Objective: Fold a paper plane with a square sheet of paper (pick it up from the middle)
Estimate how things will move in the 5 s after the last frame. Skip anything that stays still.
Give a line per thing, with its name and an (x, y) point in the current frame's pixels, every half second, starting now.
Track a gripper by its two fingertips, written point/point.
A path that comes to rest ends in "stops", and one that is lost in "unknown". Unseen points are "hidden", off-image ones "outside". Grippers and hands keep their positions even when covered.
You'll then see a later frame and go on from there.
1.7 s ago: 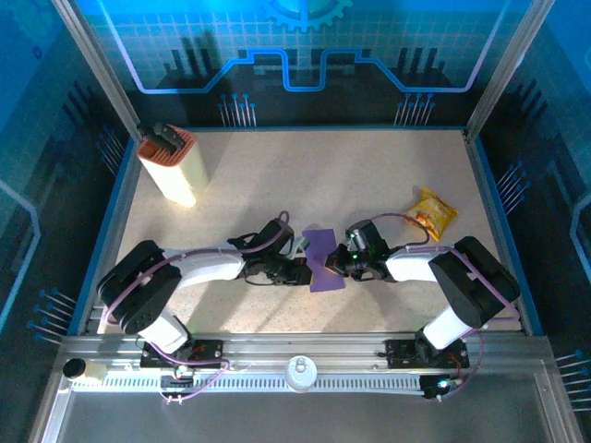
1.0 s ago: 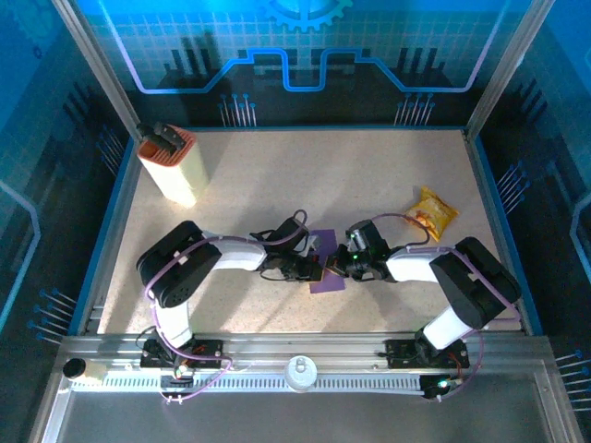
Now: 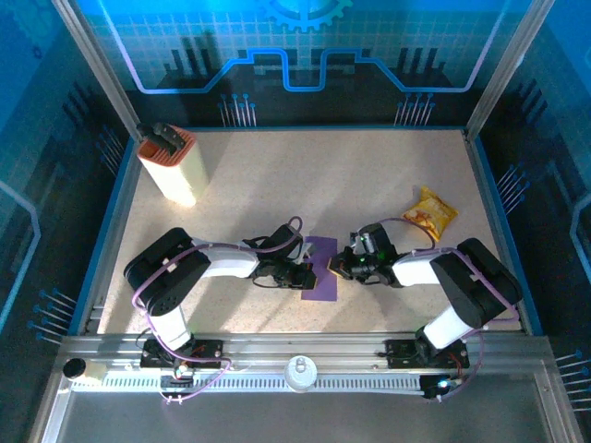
robot's left gripper: (314, 287)/(314, 287) (314, 287)/(314, 287) (314, 285)/(315, 285) (317, 285)/(317, 285) (305, 294)/(305, 294) (295, 301)/(295, 301) (308, 289)/(309, 289) (308, 293)/(308, 293) (309, 293)/(309, 293) (307, 294)/(308, 294) (314, 270)/(315, 270)
robot's right gripper: (329, 267)/(329, 267) (321, 262)/(322, 262) (322, 271)/(322, 271) (323, 271)/(324, 271) (323, 271)/(324, 272) (323, 272)/(324, 272) (324, 272)/(324, 272) (318, 272)/(319, 272) (332, 270)/(332, 270) (343, 258)/(344, 258) (333, 279)/(340, 282)

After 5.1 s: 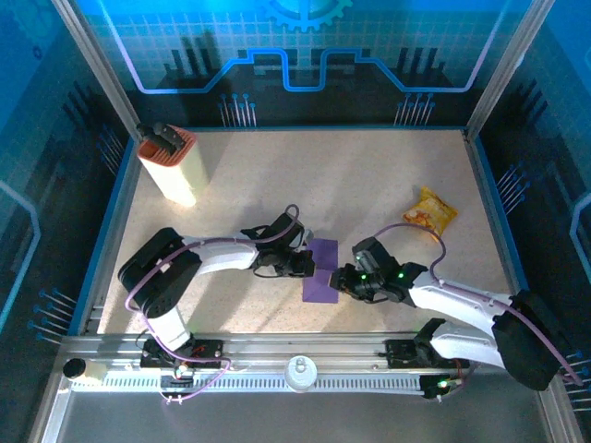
purple folded paper: (320, 270) (320, 270) (319, 269) (319, 270) (319, 270) (321, 265) hidden (330, 244) (329, 245) (327, 250) (322, 260)
robot's left gripper: (312, 273)/(313, 273) (310, 278)/(310, 278) (310, 278)/(310, 278) (310, 278)/(310, 278) (310, 278)/(310, 278) (309, 275)/(311, 275) (283, 253)/(290, 252) (242, 246)/(251, 241) (233, 250)/(242, 245) (228, 257)/(240, 251) (224, 260)/(238, 253)
robot's right gripper: (331, 283)/(339, 287) (327, 296)/(337, 301) (318, 277)/(332, 284) (323, 264)/(332, 269) (329, 265)/(333, 268) (330, 263)/(331, 263) (331, 242)/(332, 242) (339, 239)/(339, 239) (332, 243)/(333, 242) (331, 243)/(333, 241) (300, 269)/(304, 266)

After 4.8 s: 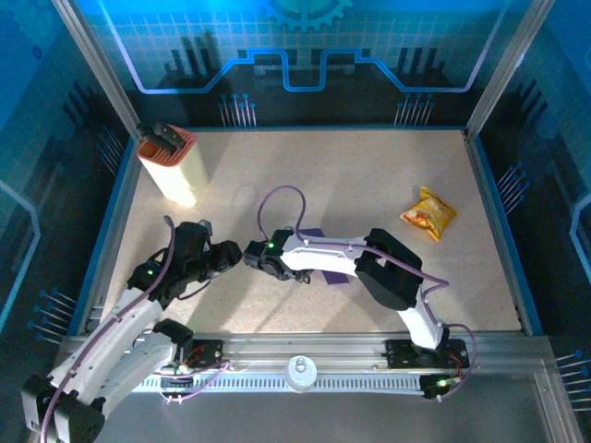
purple folded paper: (325, 258) (317, 263) (309, 269) (300, 272) stops
robot's left gripper: (225, 260)/(238, 252) (231, 263)/(245, 256) (251, 259)/(261, 252) (253, 261)/(263, 253) (260, 263)/(269, 256) (270, 268)/(280, 261) (275, 276)/(285, 269) (278, 277)/(288, 271) (280, 277)/(288, 272) (282, 273)/(288, 269) (285, 270)/(287, 269)
robot's right gripper: (316, 258)/(318, 256) (285, 270)/(299, 267) (310, 265)/(312, 265) (301, 270)/(305, 272) (296, 270)/(299, 272) (304, 267)/(304, 267) (307, 270)/(307, 270) (306, 270)/(307, 270) (307, 270)/(307, 270) (306, 270)/(307, 270) (307, 264)/(314, 267)

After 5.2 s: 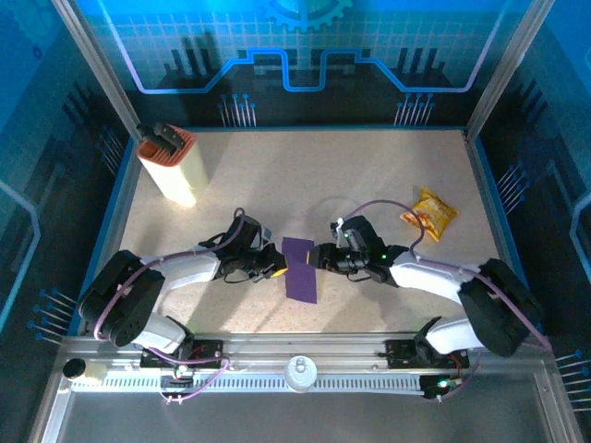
robot's left gripper: (286, 268)/(287, 268) (287, 267)/(288, 267) (287, 267)/(288, 267) (286, 268)/(288, 267) (286, 268)/(288, 267) (285, 269)/(288, 266) (267, 263)/(279, 256) (250, 252)/(259, 247) (254, 250)/(261, 245) (258, 249)/(264, 245) (275, 248)/(280, 244)
robot's right gripper: (309, 259)/(319, 262) (288, 297)/(301, 280) (288, 302)/(296, 283) (295, 293)/(299, 285) (294, 293)/(295, 290) (293, 293)/(293, 292) (295, 282)/(295, 282) (291, 279)/(291, 279) (288, 284)/(288, 284) (283, 286)/(283, 285) (288, 289)/(288, 289)

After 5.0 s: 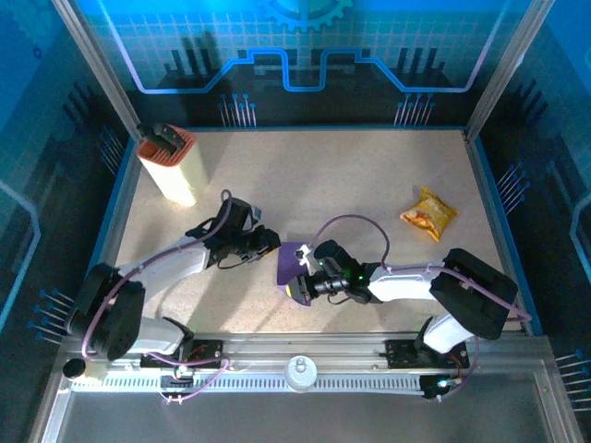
robot's left gripper: (276, 248)/(280, 245) (295, 255)/(297, 253) (296, 259)/(298, 258) stops
robot's right gripper: (288, 289)/(288, 289) (286, 288)/(287, 287) (292, 285)/(292, 285) (298, 280)/(299, 280) (305, 279)/(305, 278) stops

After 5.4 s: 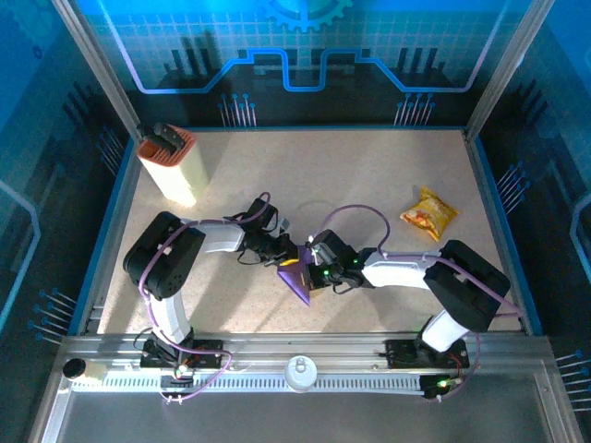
robot's left gripper: (296, 261)/(298, 260) (296, 261)/(298, 260) (296, 261)/(298, 260) (294, 245)/(304, 241) (285, 263)/(287, 262) (293, 270)/(294, 269) (295, 273)/(297, 272) (288, 282)/(290, 281) stops
robot's right gripper: (306, 278)/(306, 278) (308, 280)/(308, 280) (307, 281)/(308, 281) (306, 280)/(306, 280) (305, 279)/(305, 279) (305, 279)/(305, 279) (305, 279)/(305, 279) (305, 279)/(305, 279) (304, 279)/(307, 279) (290, 280)/(292, 280) (299, 299)/(300, 299)

